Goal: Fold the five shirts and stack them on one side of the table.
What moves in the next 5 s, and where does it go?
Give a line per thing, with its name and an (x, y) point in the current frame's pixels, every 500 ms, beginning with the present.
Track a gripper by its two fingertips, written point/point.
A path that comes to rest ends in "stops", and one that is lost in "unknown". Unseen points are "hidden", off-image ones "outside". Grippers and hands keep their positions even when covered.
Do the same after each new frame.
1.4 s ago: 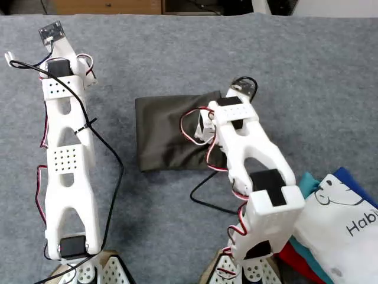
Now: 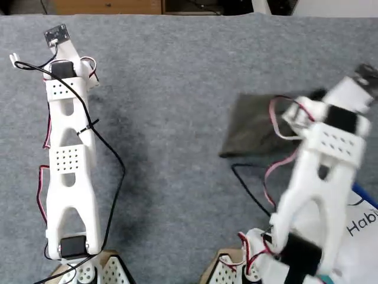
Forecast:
dark olive folded shirt: (275, 125) (300, 158) (326, 191) (346, 218) (347, 221) (348, 224) stops
left gripper: (77, 84)/(84, 83) (75, 88)/(82, 87) (73, 93)/(80, 92) (67, 95)/(74, 93) (49, 85)/(56, 84) (31, 76)/(38, 74) (17, 73)/(25, 72) (25, 107)/(32, 106) (45, 164)/(52, 163) (62, 187)/(69, 186) (66, 198)/(73, 197)
right gripper: (305, 125)/(311, 128) outside outside outside outside outside (306, 162)/(333, 175) (278, 150)/(302, 158) (279, 172)/(289, 173) (266, 181)/(276, 182) (253, 188)/(263, 190)

